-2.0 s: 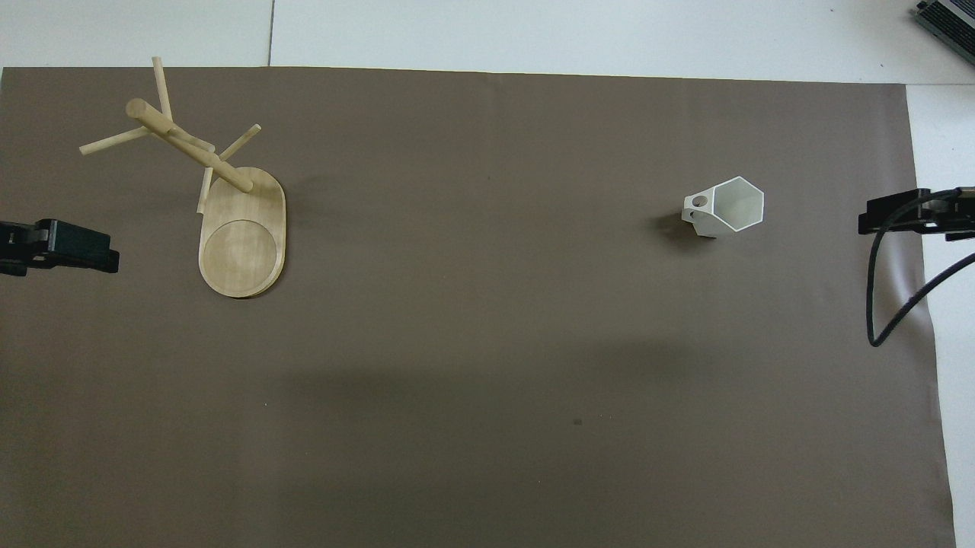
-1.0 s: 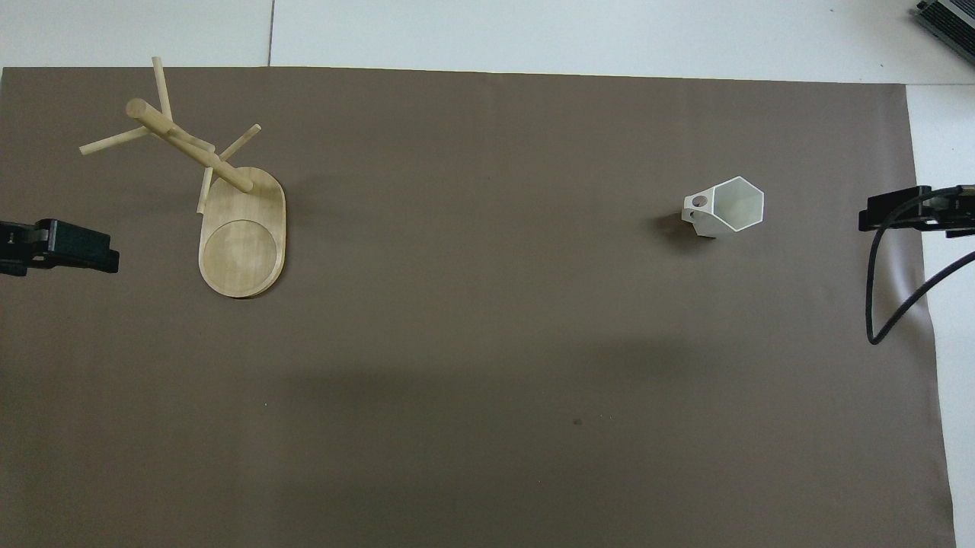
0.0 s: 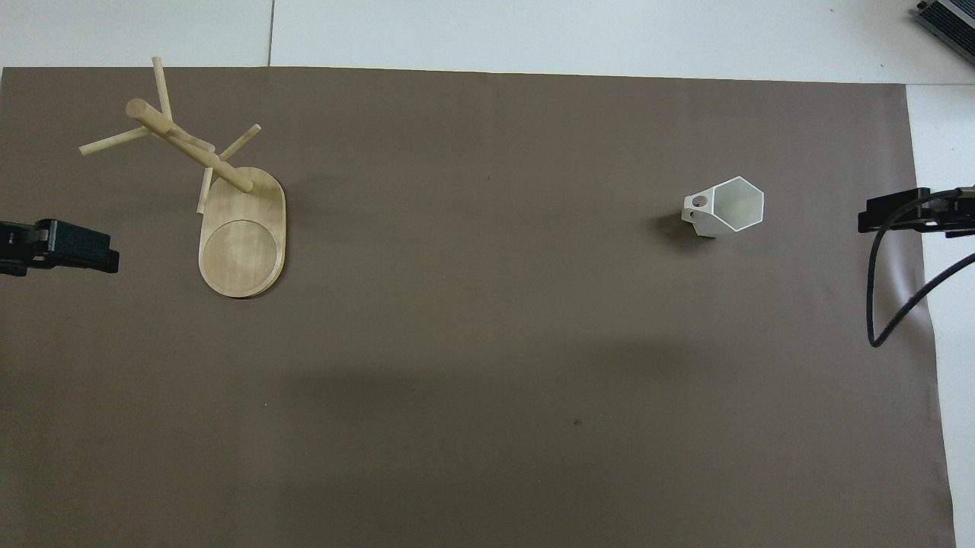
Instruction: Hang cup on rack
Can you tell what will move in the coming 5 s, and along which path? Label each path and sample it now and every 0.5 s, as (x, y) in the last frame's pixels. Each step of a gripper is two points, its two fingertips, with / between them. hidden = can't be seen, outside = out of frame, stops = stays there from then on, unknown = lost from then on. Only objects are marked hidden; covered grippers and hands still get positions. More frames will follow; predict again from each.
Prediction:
robot's right gripper: (946, 228)/(864, 223) (941, 221)/(860, 216) (908, 207)/(836, 200) (832, 205)/(772, 199) (810, 201)/(753, 196) (788, 206)/(734, 202) (786, 208)/(732, 203) (763, 211)/(733, 209) (753, 211)/(741, 210) stops

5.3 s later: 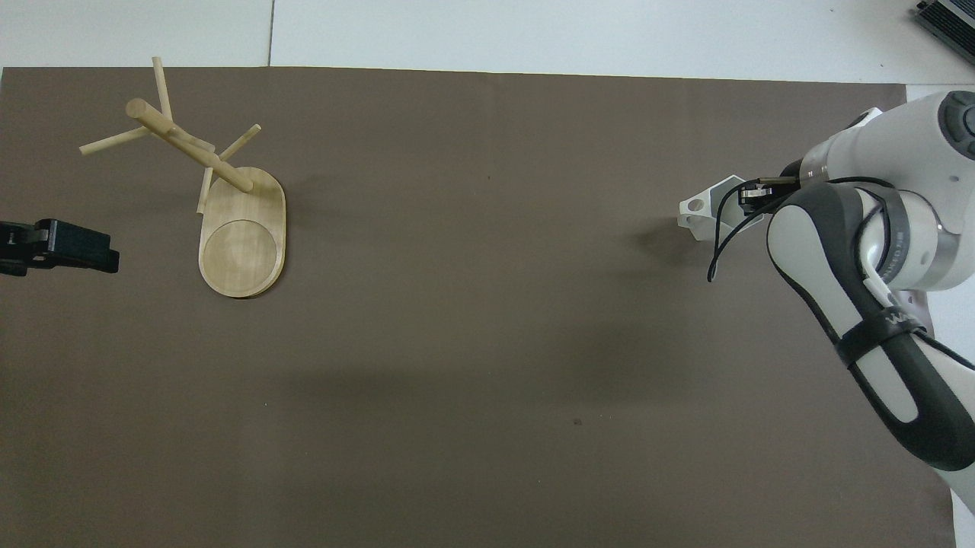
white faceted cup: (721, 209) (742, 205) (769, 209) (760, 222) (653, 254) (564, 282) (488, 294) (392, 301) (352, 299) (342, 301) (346, 309)
robot's left gripper: (107, 261)/(20, 265) (107, 265)/(20, 269) (106, 289)/(18, 294) (142, 291)/(67, 342) (184, 302)/(142, 384) (219, 288)/(210, 377) (229, 265)/(234, 351) (320, 268)/(329, 350) (331, 277)/(339, 359) (327, 284)/(333, 346) (328, 287)/(334, 348)
robot's right gripper: (749, 208)/(746, 208) (783, 206)/(780, 206) (812, 214)/(808, 214) (779, 230)/(776, 230) (678, 246)/(676, 246) (570, 291)/(567, 291) (492, 301)/(489, 301) (425, 313)/(422, 312) (391, 305)/(387, 305) stops

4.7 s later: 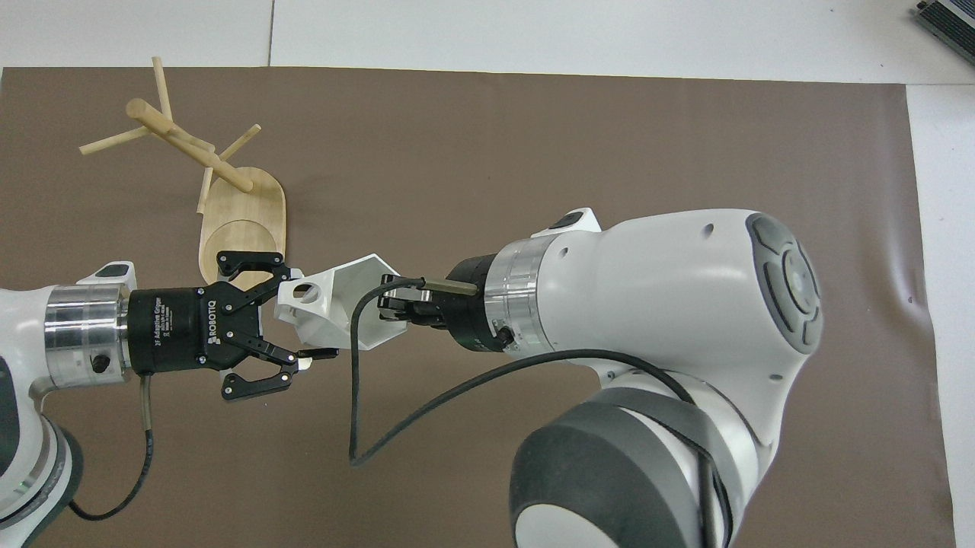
white faceted cup: (341, 303) (349, 312) (329, 313) (317, 322) (298, 305) (263, 244) (260, 211) (243, 175) (250, 168) (240, 163) (224, 157)
robot's left gripper: (327, 285)/(333, 346) (333, 293)/(337, 355) (316, 300)/(319, 361) (297, 306)/(300, 364) (270, 295)/(282, 345) (229, 252)/(257, 291) (231, 224)/(265, 254) (208, 185)/(248, 211) (221, 187)/(260, 213) (211, 181)/(250, 206) (196, 179)/(236, 200)
robot's right gripper: (389, 309)/(385, 309) (402, 308)/(376, 302) (429, 307)/(364, 295) (439, 303)/(365, 291) (479, 277)/(407, 267) (618, 216)/(552, 206) (749, 206)/(686, 206) (836, 217)/(775, 214) (880, 218)/(816, 216) (918, 203)/(849, 204) (931, 203)/(860, 203)

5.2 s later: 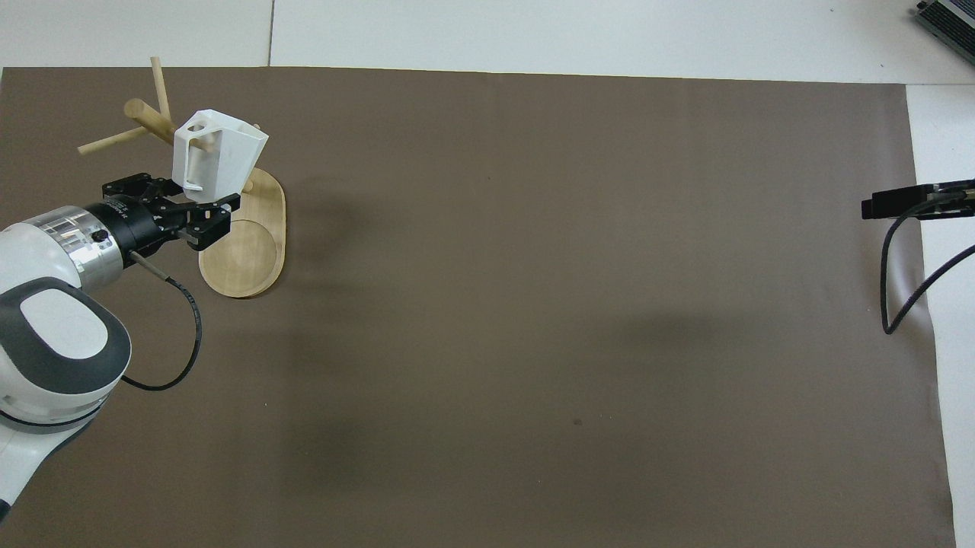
robot's left gripper: (192, 178)/(232, 196) (185, 177)/(225, 190) (178, 177)/(222, 188) (165, 179)/(221, 194) (135, 206)/(189, 241) (110, 210)/(152, 271) (53, 192)/(57, 273) (35, 196)/outside (21, 236)/outside (71, 253)/outside (72, 244)/outside
robot's right gripper: (940, 206)/(866, 209) (943, 226)/(867, 231) (953, 234)/(876, 239) (954, 237)/(876, 235) (954, 238)/(876, 234) (950, 250)/(873, 247) stops

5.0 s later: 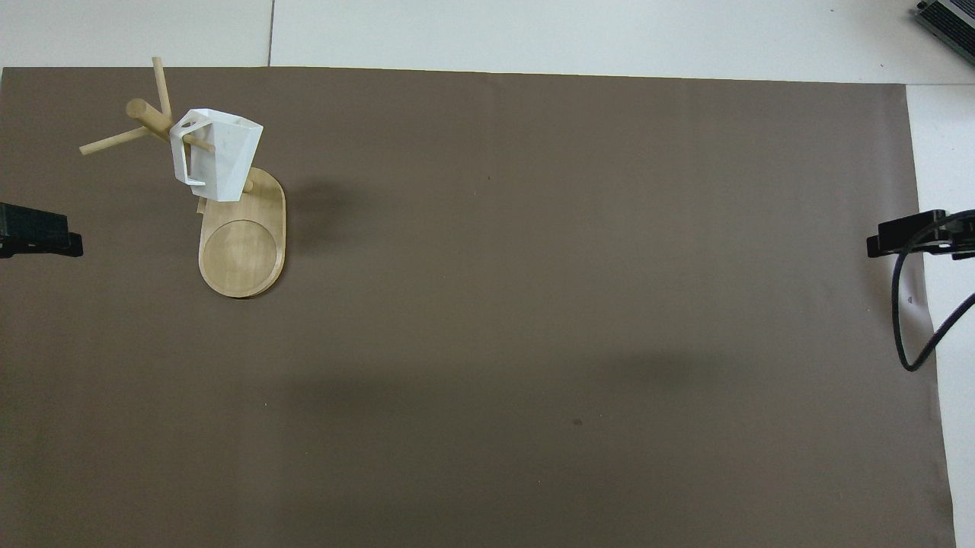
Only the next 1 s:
robot's left gripper: (70, 244)/outside (102, 254)/(12, 265) (101, 257)/(11, 269)

